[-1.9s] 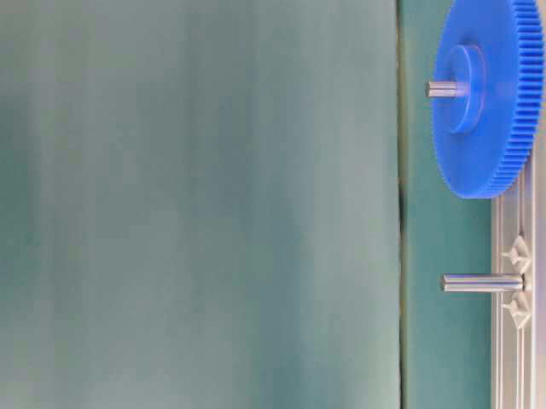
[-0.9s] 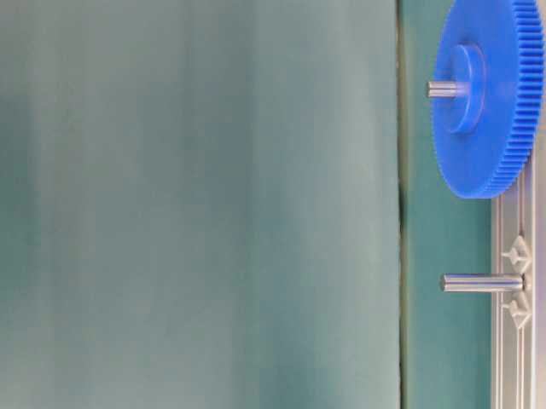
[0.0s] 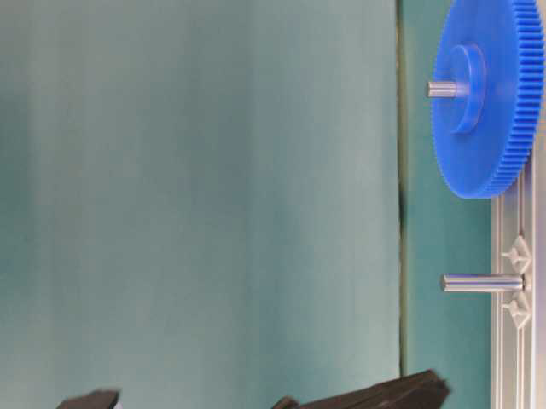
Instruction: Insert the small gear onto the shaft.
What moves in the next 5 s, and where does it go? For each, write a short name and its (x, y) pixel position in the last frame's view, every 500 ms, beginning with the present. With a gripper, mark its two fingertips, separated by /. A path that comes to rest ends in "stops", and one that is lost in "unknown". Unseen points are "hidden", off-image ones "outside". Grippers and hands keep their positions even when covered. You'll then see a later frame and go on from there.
black robot gripper: (448, 389)/(435, 375) (501, 370)/(490, 355) (544, 350)/(540, 339) (544, 323)/(544, 312) outside outside outside outside outside outside outside

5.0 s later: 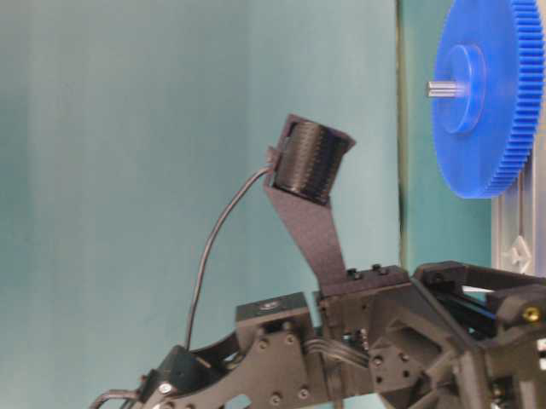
small blue gear: hidden hidden hidden hidden hidden hidden (542, 315) (441, 310) (380, 310) (365, 307) (360, 293)
black robot gripper: outside outside outside outside outside outside (544, 351)/(533, 320) (433, 331)/(420, 308) (368, 322)/(356, 303) (354, 313)/(343, 297) (351, 296)/(341, 285)

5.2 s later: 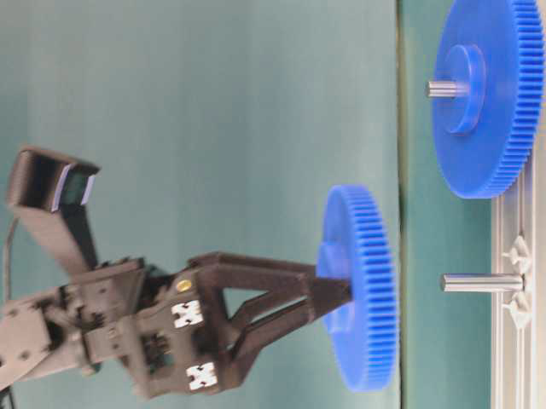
small blue gear: (359, 288) (392, 285) (419, 288) (437, 287) (450, 286) (459, 286) (461, 286) (454, 286) (484, 285) stops
black robot gripper: (351, 291)/(340, 280) (385, 288)/(373, 279) (413, 290)/(399, 281) (433, 287)/(418, 280) (446, 286)/(431, 279) (455, 288)/(440, 281) (457, 288)/(442, 281) (450, 289)/(436, 281) (444, 317)/(428, 309) (424, 296)/(410, 291) (383, 292)/(368, 284)

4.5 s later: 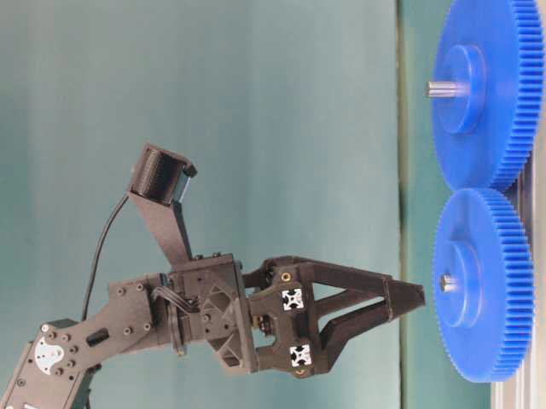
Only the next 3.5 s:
black robot gripper: (424, 296)/(409, 291) (383, 292)/(367, 284) (341, 288)/(325, 278) (304, 295)/(289, 281) (255, 312)/(247, 293) (243, 350)/(240, 327) (246, 377)/(243, 350) (251, 399)/(247, 368)

